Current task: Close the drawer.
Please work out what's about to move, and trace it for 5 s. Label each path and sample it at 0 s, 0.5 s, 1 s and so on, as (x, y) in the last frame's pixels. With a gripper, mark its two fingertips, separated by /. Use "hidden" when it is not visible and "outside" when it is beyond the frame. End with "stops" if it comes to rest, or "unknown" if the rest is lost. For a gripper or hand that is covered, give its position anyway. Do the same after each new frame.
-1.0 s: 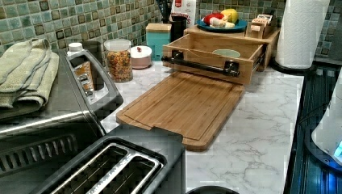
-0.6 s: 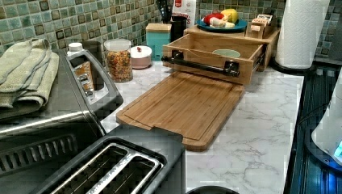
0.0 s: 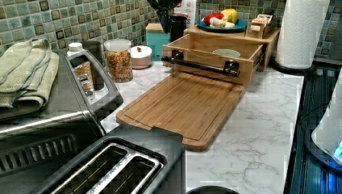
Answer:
wooden drawer with black handle: (214, 56) (214, 56) (214, 56) (214, 56) (214, 56) (214, 56) (215, 56) (216, 54) (221, 50) (226, 46) (230, 43)
black robot gripper: (168, 33)/(166, 32) (173, 44)/(171, 43) (165, 57)/(162, 56) (170, 73)/(166, 71) (174, 83)/(170, 81) (182, 83)/(178, 82) (188, 80)/(185, 79) (195, 76)/(192, 75) (201, 70)/(198, 69) (208, 64)/(205, 63) (213, 59)/(211, 58)

